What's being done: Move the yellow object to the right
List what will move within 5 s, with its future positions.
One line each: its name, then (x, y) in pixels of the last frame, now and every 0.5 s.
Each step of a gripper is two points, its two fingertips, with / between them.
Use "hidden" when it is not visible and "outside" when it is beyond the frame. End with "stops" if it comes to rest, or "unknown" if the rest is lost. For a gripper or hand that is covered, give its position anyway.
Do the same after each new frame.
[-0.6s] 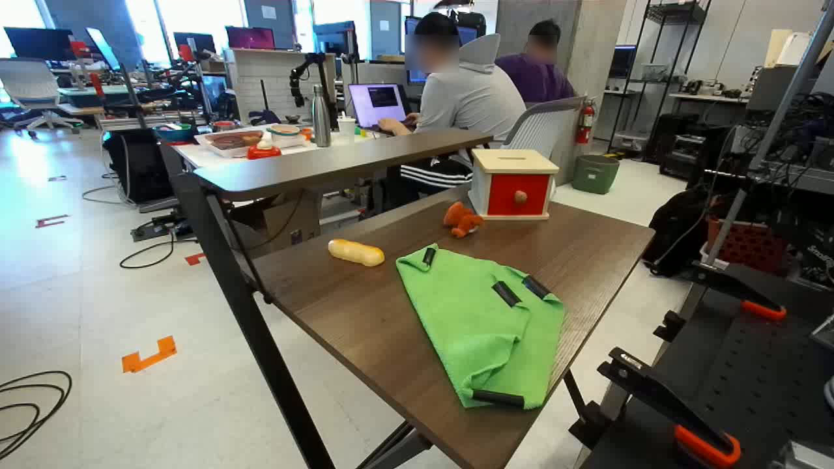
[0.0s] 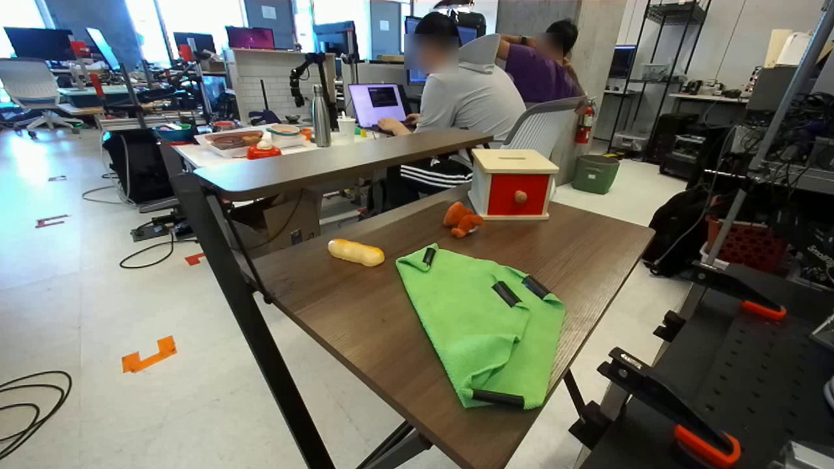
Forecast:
yellow toy bread roll: (356, 253) (356, 253) (356, 253) (356, 253) (356, 253) (356, 253) (353, 253) (349, 254) (382, 234) (448, 197) (552, 169)
gripper: outside outside (592, 92)/(574, 109) (459, 153)/(431, 177) (405, 194)/(371, 214) (387, 223)/(351, 240) (377, 249)/(349, 264) (367, 257)/(353, 265) (373, 246)/(360, 255) (458, 203)/(446, 210) (565, 172)/(552, 172)

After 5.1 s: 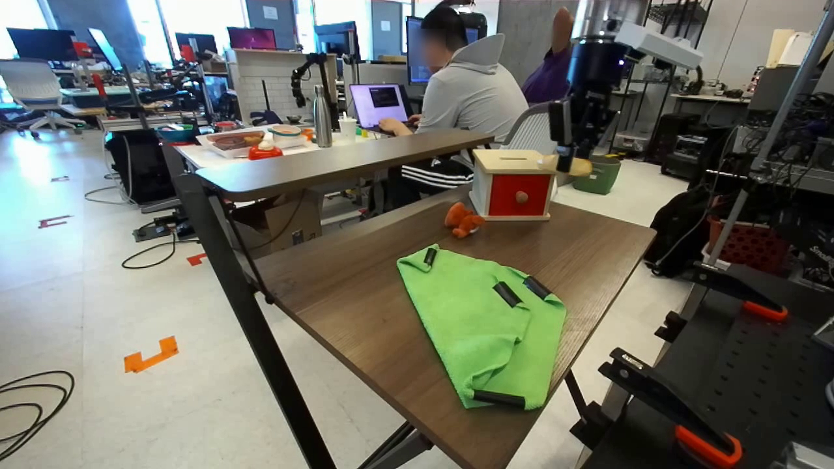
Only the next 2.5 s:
yellow toy bread roll: (567, 165) (585, 184) (603, 203) (617, 219) (613, 223) (610, 228)
gripper: (578, 172)/(565, 172) (632, 182)/(617, 179) (634, 207)/(617, 204) (624, 226)/(606, 224) (632, 227)/(597, 224) (643, 205)/(595, 203)

